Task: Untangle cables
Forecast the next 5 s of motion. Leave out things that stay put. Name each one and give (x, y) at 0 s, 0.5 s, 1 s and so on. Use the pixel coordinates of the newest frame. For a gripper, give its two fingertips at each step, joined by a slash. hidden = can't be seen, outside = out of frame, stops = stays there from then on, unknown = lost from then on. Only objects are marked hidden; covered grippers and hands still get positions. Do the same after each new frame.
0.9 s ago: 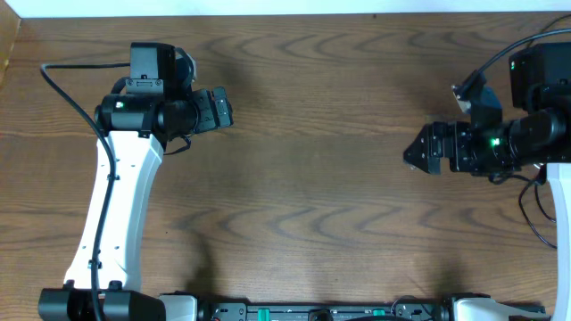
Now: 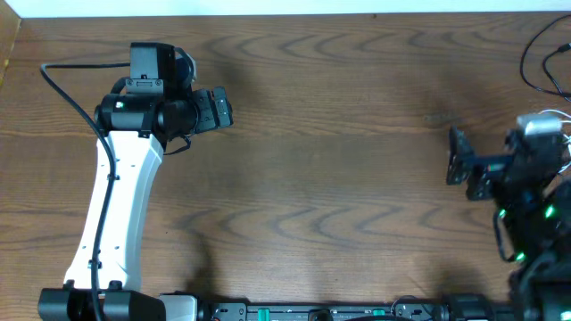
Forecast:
robot's left gripper: (186, 119)/(230, 109) (185, 119)/(230, 109) (186, 119)/(230, 109) (186, 119)/(230, 109) (186, 119)/(230, 109) (186, 119)/(230, 109) (186, 119)/(230, 109) (186, 119)/(230, 109) (174, 122)/(221, 112) (139, 127)/(194, 122) (149, 165)/(200, 161)
robot's right gripper: (450, 130)/(515, 122) (435, 165)/(491, 160) (424, 180)/(475, 177) stops

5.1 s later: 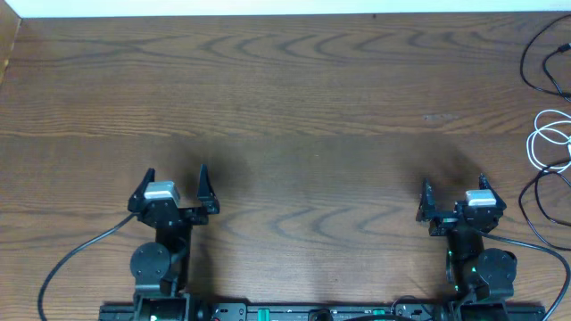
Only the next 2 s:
robot's left gripper: (153, 170)/(203, 168) (161, 183)/(209, 183) stops

